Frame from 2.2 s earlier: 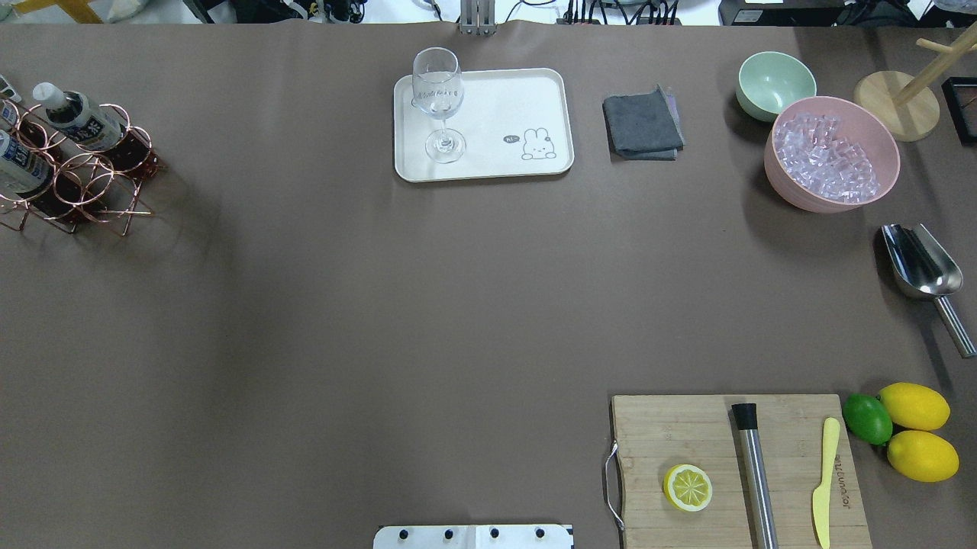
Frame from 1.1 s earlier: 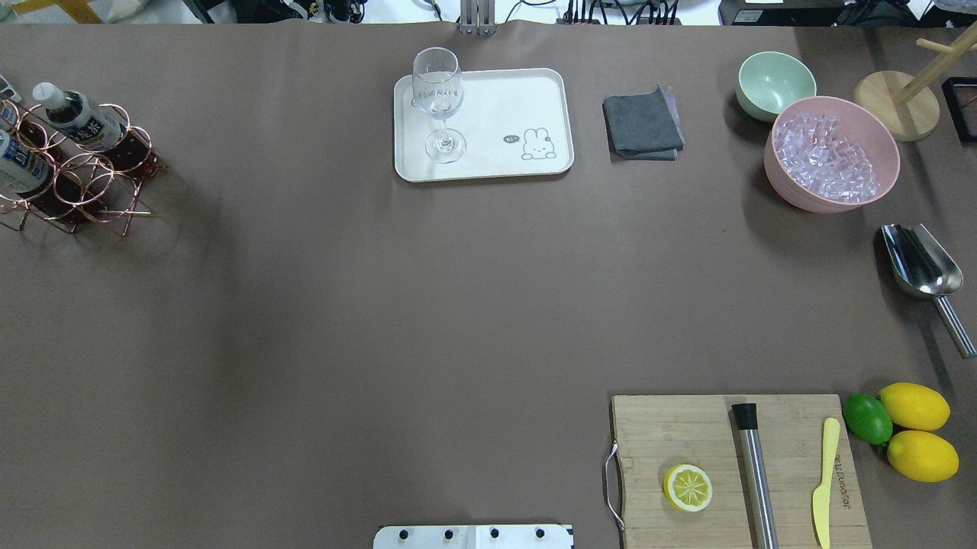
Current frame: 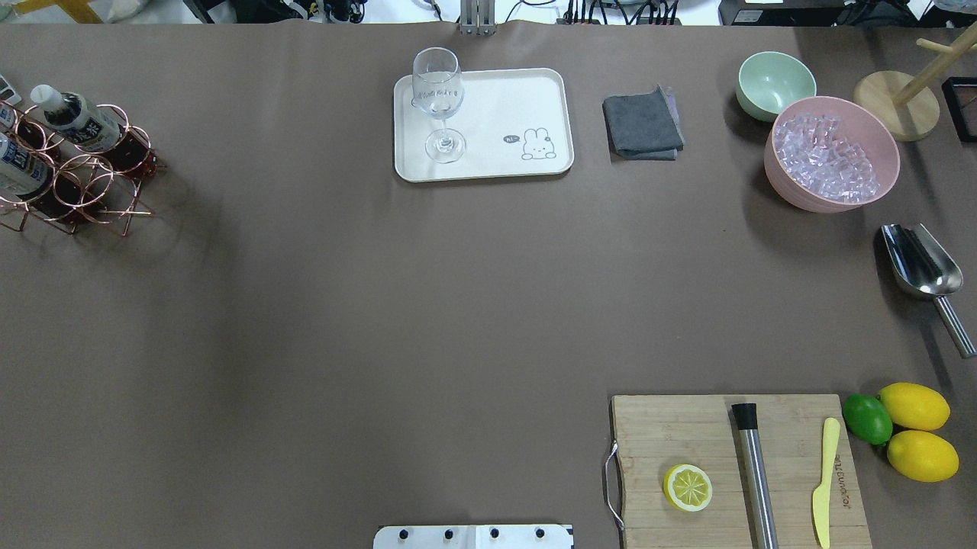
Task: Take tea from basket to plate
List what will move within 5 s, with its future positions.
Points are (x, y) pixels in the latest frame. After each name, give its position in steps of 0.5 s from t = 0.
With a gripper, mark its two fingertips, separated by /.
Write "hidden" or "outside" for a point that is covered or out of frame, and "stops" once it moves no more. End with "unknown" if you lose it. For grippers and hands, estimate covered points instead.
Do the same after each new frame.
copper wire basket: (64, 168) (57, 185) (56, 151) (62, 157) (91, 146) (127, 179) (195, 181) (271, 203) (347, 226) (379, 257) (442, 273)
tea bottle with white cap: (96, 133) (93, 143) (88, 106) (100, 111) (133, 98) (187, 136) (256, 136) (330, 153) (404, 169) (436, 206) (493, 219)
tea bottle with white cap: (30, 177) (21, 197) (17, 165) (21, 169) (58, 160) (97, 190) (174, 195) (257, 219) (339, 244) (373, 277) (438, 299)
tea bottle with white cap: (11, 130) (1, 155) (0, 122) (2, 111) (17, 99) (60, 125) (130, 129) (200, 159) (270, 188) (299, 224) (361, 249)
robot's left gripper: outside outside outside outside outside (21, 53)/(16, 70) (104, 75)/(100, 93) (196, 99)/(195, 116) (288, 126)/(290, 144) (347, 149)/(350, 167) (407, 193)/(412, 212)
robot's right gripper: outside outside outside outside outside outside outside outside (917, 190)/(970, 179) (865, 172)/(911, 155) (812, 179)/(851, 153)

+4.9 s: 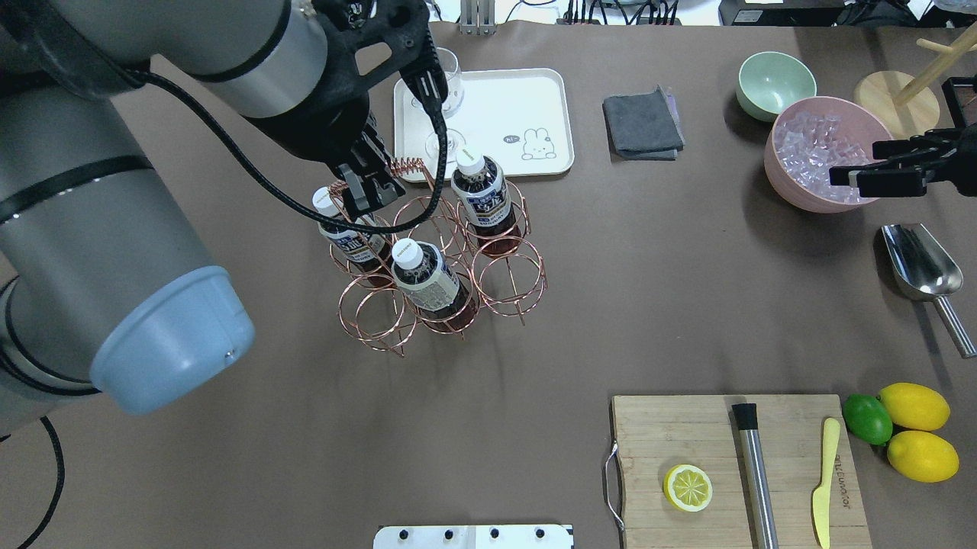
copper wire basket: (438, 261) (455, 311) (493, 322) (502, 326) stops
tea bottle with white cap: (487, 204) (511, 262) (546, 273) (555, 277) stops
tea bottle with white cap: (433, 287) (453, 337) (487, 345) (496, 349) stops
tea bottle with white cap: (356, 238) (377, 283) (412, 292) (423, 296) stops
robot's left gripper: (394, 180)/(399, 199) (445, 224)/(450, 244) (485, 253)/(489, 273) (491, 260)/(495, 280) (491, 269)/(495, 288) stops
robot's right gripper: (830, 175)/(871, 151) (759, 187)/(798, 158) (715, 182)/(754, 152) (685, 163)/(725, 132) (633, 129)/(674, 97) (589, 152)/(629, 117) (559, 214)/(600, 176) (553, 225)/(595, 186) (542, 246)/(585, 206) (534, 261)/(577, 220) (532, 256)/(575, 210)

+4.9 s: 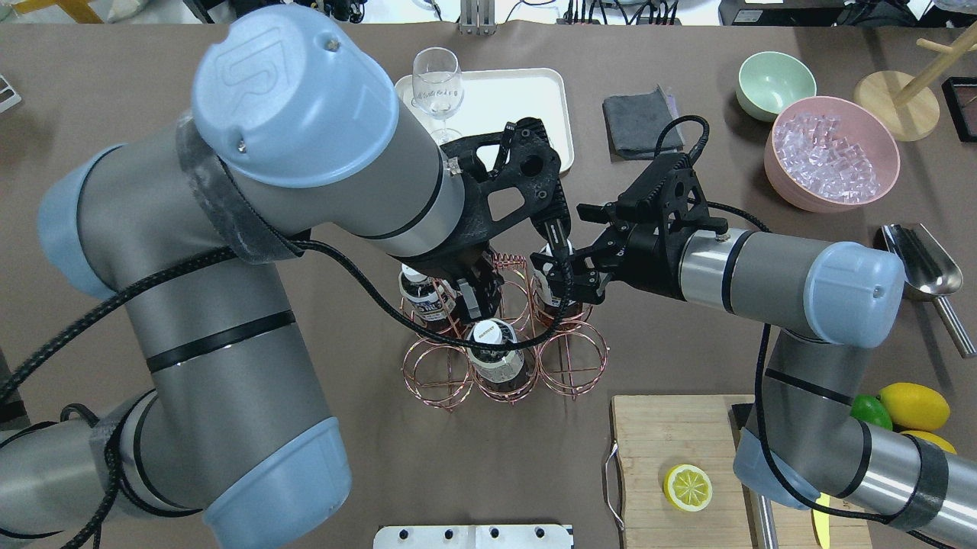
tea bottle with white cap: (559, 282) (559, 282) (559, 282) (559, 282) (559, 282) (559, 282) (559, 286) (559, 291) (565, 280) (575, 257) (613, 221)
robot's right gripper: (533, 258)/(576, 213) (533, 256)/(575, 208) (534, 254)/(574, 209) (538, 249)/(574, 210) (538, 245)/(575, 208) (526, 262)/(562, 227) (530, 258)/(546, 241) (525, 262)/(542, 244) (533, 252)/(551, 232) (554, 218)/(572, 198) (586, 180)/(604, 159)

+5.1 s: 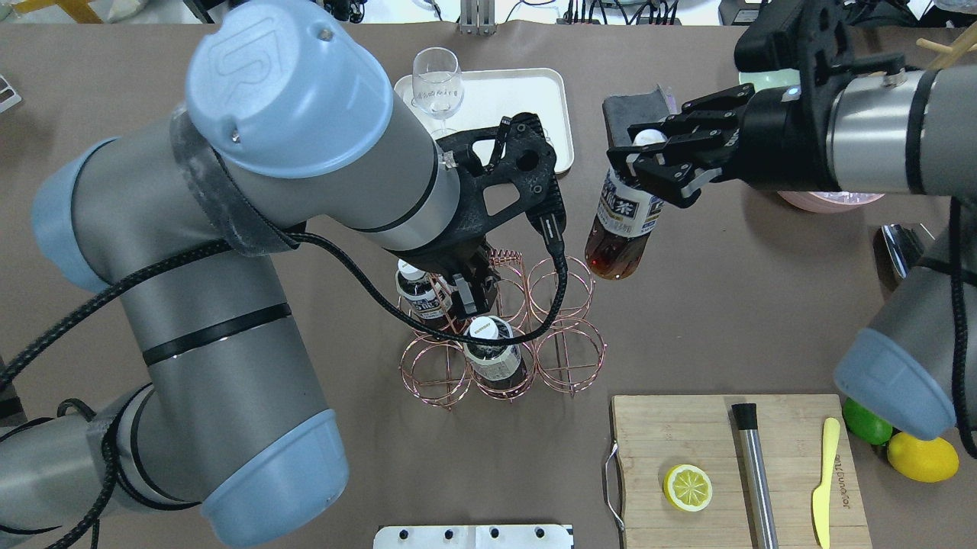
copper wire basket: (501, 329) (501, 328) (501, 328) (501, 328) (498, 318) (467, 259) (421, 238) (332, 191) (260, 195) (189, 201) (118, 207)
tea bottle with white cap: (626, 209) (648, 127) (606, 52) (577, 20) (554, 37) (534, 46) (528, 65) (525, 83) (526, 87) stops
tea bottle with white cap: (495, 352) (495, 351) (495, 351) (495, 351) (493, 344) (461, 287) (410, 259) (323, 214) (248, 216) (174, 220) (99, 224)
tea bottle with white cap: (424, 297) (423, 295) (423, 294) (423, 294) (419, 286) (385, 230) (339, 206) (253, 165) (181, 169) (110, 174) (38, 180)
robot's left gripper: (488, 265)/(492, 284) (486, 262)/(491, 282) (486, 261)/(490, 280) (486, 261)/(490, 280) (476, 243)/(480, 262) (439, 193)/(443, 212) (362, 140)/(365, 158) (264, 109)/(267, 126) (149, 88)/(150, 105) (57, 87)/(58, 104) (5, 103)/(6, 119)
robot's right gripper: (606, 160)/(624, 140) (643, 70)/(662, 52) outside outside outside (519, 1)/outside (512, 18)/(531, 8) (507, 39)/(526, 29) (510, 45)/(528, 35) (511, 51)/(529, 41) (504, 55)/(533, 40)

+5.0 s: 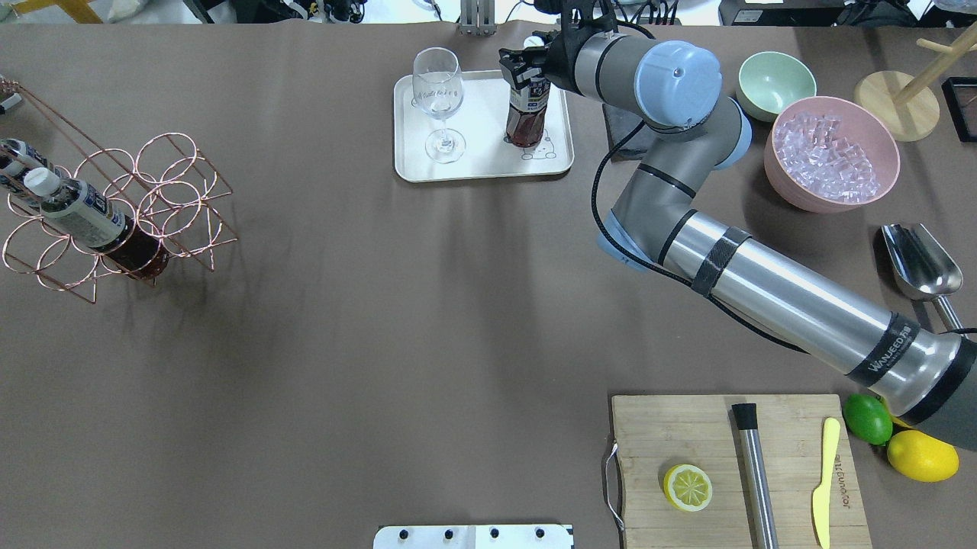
copper wire basket: (116, 207) (116, 181) (93, 175) (90, 167) (90, 176) stops
tea bottle with white cap: (98, 224) (90, 198) (61, 188) (55, 177) (52, 187) stops
tea bottle with white cap: (37, 180) (41, 147) (26, 133) (30, 123) (23, 131) stops
robot's left gripper: (4, 103)/(5, 119) outside outside outside outside outside outside outside outside outside outside
robot's right gripper: (504, 55)/(533, 39) (493, 56)/(541, 31) (513, 10)/outside (647, 53)/(707, 32) (791, 122)/(858, 109) (887, 204)/(958, 198) outside outside outside outside outside

